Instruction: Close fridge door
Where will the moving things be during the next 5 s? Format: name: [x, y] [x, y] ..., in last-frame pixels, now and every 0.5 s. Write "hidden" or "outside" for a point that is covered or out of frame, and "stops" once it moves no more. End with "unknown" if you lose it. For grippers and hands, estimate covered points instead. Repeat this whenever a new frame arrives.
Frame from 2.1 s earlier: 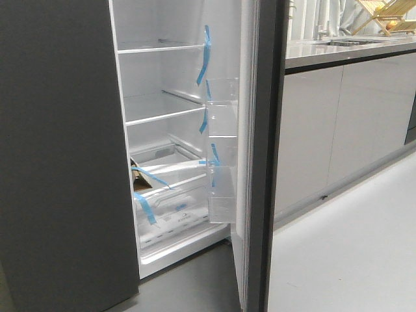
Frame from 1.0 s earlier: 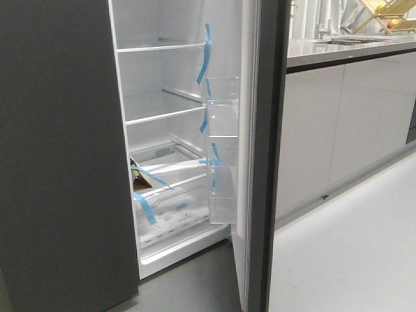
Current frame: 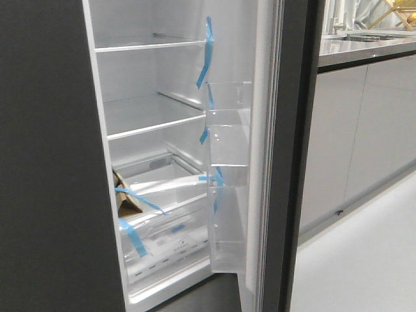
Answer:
dark gray fridge door: [266, 152] [270, 155] [281, 156] [294, 156] [300, 156] stops

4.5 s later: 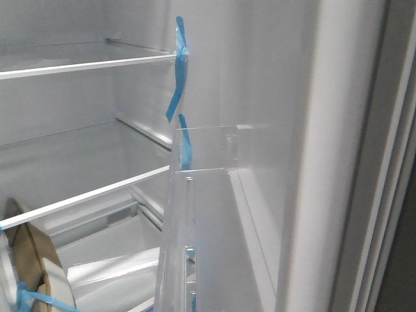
dark gray fridge door: [299, 157] [299, 157] [299, 157] [266, 157] [224, 156] [164, 155] [136, 155] [133, 155] stops

